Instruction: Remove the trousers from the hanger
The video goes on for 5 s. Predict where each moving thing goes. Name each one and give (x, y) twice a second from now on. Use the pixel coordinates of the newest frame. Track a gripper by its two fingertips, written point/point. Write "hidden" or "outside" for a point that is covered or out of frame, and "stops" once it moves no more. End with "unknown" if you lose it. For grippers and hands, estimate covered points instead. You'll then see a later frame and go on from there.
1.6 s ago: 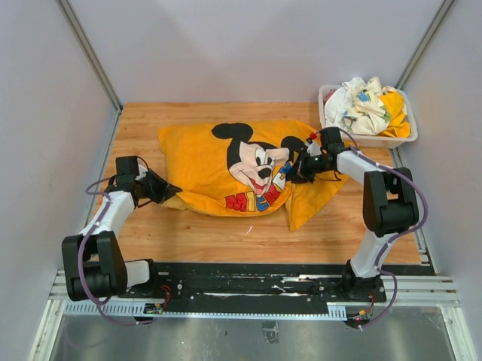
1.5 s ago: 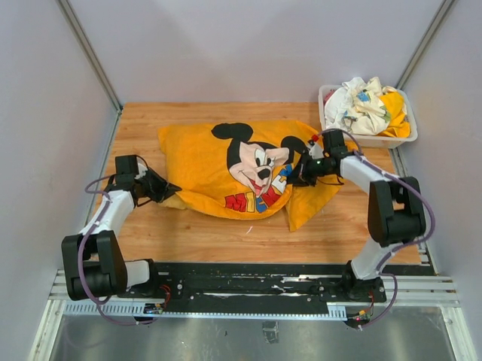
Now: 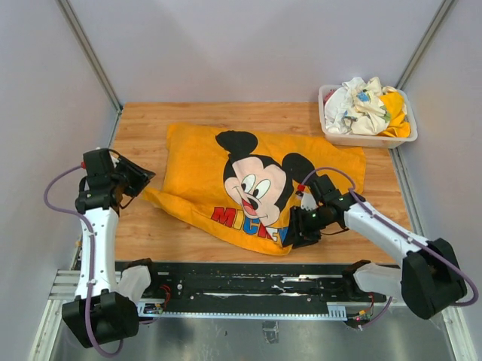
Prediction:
yellow Mickey Mouse pillowcase: (256, 183) (257, 183) (258, 183) (252, 181) (246, 179) (243, 178) stops
robot's left gripper: (149, 180)/(154, 173) (190, 179)/(195, 173) (232, 173)/(238, 169) (256, 166)/(260, 163) (211, 155)/(214, 152) (210, 155)/(212, 151) (209, 154)/(212, 151) (208, 155)/(211, 152) (205, 155)/(208, 151) (192, 153)/(196, 148) (209, 138)/(214, 134)
robot's right gripper: (284, 245)/(292, 247) (293, 236)/(303, 237) (305, 231)/(315, 234) (301, 226)/(311, 230) (300, 225)/(311, 229) (291, 219)/(302, 224) (283, 219)/(284, 219) (326, 215)/(327, 215) (360, 210)/(360, 211) (355, 211)/(362, 218) (327, 161)/(336, 167)

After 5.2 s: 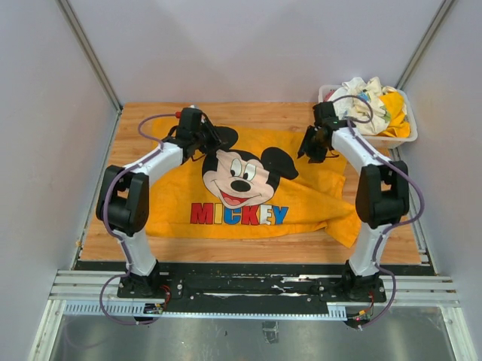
yellow Mickey Mouse pillowcase: (242, 181) (228, 180) (221, 180) (214, 180) (211, 180) (211, 180) (211, 180) (211, 180) (214, 180) (218, 180) (222, 180)
robot's left gripper: (220, 145)/(225, 141) (203, 156)/(208, 152) (184, 156)/(189, 151) (181, 155)/(186, 150) (179, 157)/(185, 152) (177, 160)/(183, 156) (176, 156)/(182, 151) (181, 165)/(188, 161) (179, 166)/(186, 161) stops
robot's right gripper: (299, 157)/(309, 162) (261, 162)/(270, 163) (264, 164)/(274, 166) (283, 160)/(293, 163) (289, 152)/(300, 155) (296, 142)/(308, 145) (303, 152)/(317, 156) (298, 189)/(311, 193) (296, 181)/(296, 181) (315, 169)/(315, 169) (319, 163)/(319, 163)

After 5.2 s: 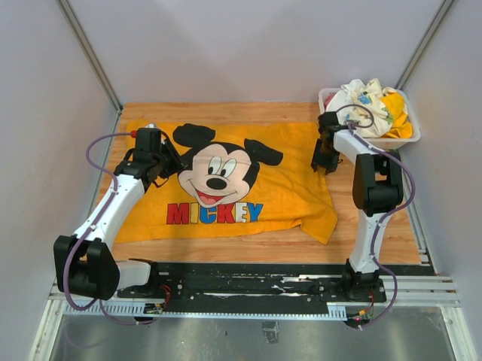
robot's left gripper: (178, 168)/(185, 163) (172, 180)/(180, 175) (173, 199)/(181, 194) (188, 210)/(196, 206) (189, 209)/(197, 205) (189, 209)/(197, 204) (186, 200)/(195, 195) (170, 160)/(179, 154) (176, 169)/(185, 164) (178, 155)/(188, 151) (172, 155)/(181, 150)
robot's right gripper: (317, 171)/(326, 173) (318, 167)/(332, 170) (288, 203)/(302, 203) (303, 227)/(317, 229) (308, 226)/(322, 230) (324, 222)/(336, 230) (331, 213)/(344, 220) (308, 176)/(322, 181) (259, 156)/(273, 156) (233, 160)/(247, 155) (228, 161)/(242, 154)

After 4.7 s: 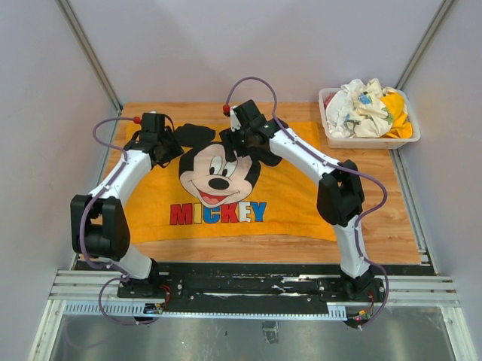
yellow Mickey Mouse pillowcase: (224, 181) (224, 181) (224, 181) (225, 186) (225, 190) stops
robot's left gripper: (173, 157)/(182, 151) (170, 156)/(179, 150) (169, 157)/(178, 152) (168, 157)/(177, 152) (167, 159)/(176, 153) (176, 152)/(185, 147) (184, 159)/(193, 155) (176, 178)/(186, 173) (169, 198)/(178, 192) (172, 224)/(180, 217) (179, 218)/(179, 218)
robot's right gripper: (227, 159)/(242, 153) (226, 164)/(239, 157) (232, 162)/(232, 161) (228, 171)/(229, 171) (237, 188)/(244, 183) (264, 159)/(275, 158) (257, 155)/(268, 155) (259, 144)/(271, 145) (265, 149)/(278, 150) (260, 152)/(272, 152) (259, 155)/(271, 155)

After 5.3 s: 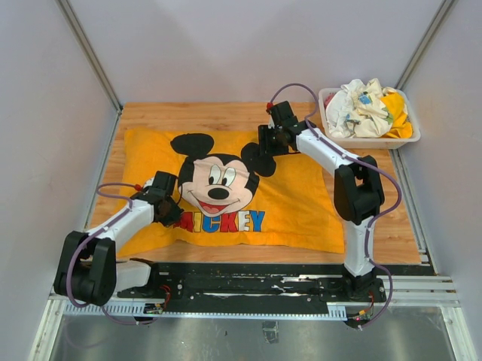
robot's left gripper: (178, 219)/(178, 219) (175, 222)/(175, 222) (173, 225)/(173, 225) (168, 233)/(168, 233) (169, 228)/(169, 228) (167, 225)/(168, 225) (168, 225)/(169, 225) (169, 226)/(170, 226) (167, 225)/(173, 221) (174, 224)/(181, 217) (175, 207)/(183, 198)
robot's right gripper: (259, 155)/(271, 155) (255, 158)/(268, 158) (260, 164)/(274, 163) (240, 202)/(253, 196) (237, 221)/(252, 214) (239, 215)/(240, 215) (242, 225)/(242, 225) (236, 240)/(237, 239) (240, 228)/(252, 221) (261, 194)/(275, 192) (259, 200)/(272, 197)

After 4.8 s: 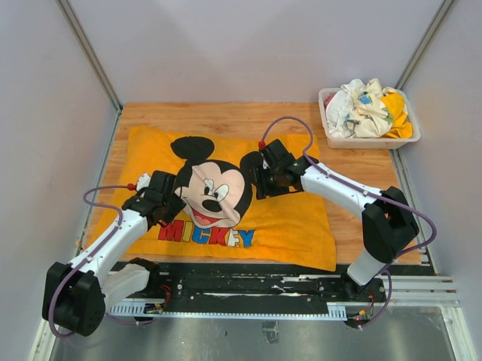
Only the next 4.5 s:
yellow Mickey Mouse pillowcase: (221, 198) (221, 198) (221, 196) (221, 200) (221, 208) (221, 205) (225, 194) (225, 185) (223, 177) (221, 168)
robot's left gripper: (175, 213)/(183, 205) (177, 200)/(185, 191) (179, 195)/(179, 195) (174, 208)/(174, 208) (173, 221)/(178, 215) (175, 224)/(179, 219) (180, 216)/(185, 211) (183, 194)/(189, 190) (176, 179)/(183, 174) (162, 168)/(173, 159)
robot's right gripper: (259, 197)/(271, 195) (259, 201)/(272, 198) (259, 202)/(271, 199) (266, 201)/(278, 199) (268, 199)/(280, 197) (254, 200)/(266, 196) (241, 213)/(252, 209) (244, 178)/(256, 176) (253, 178)/(267, 176) (261, 174)/(279, 172)

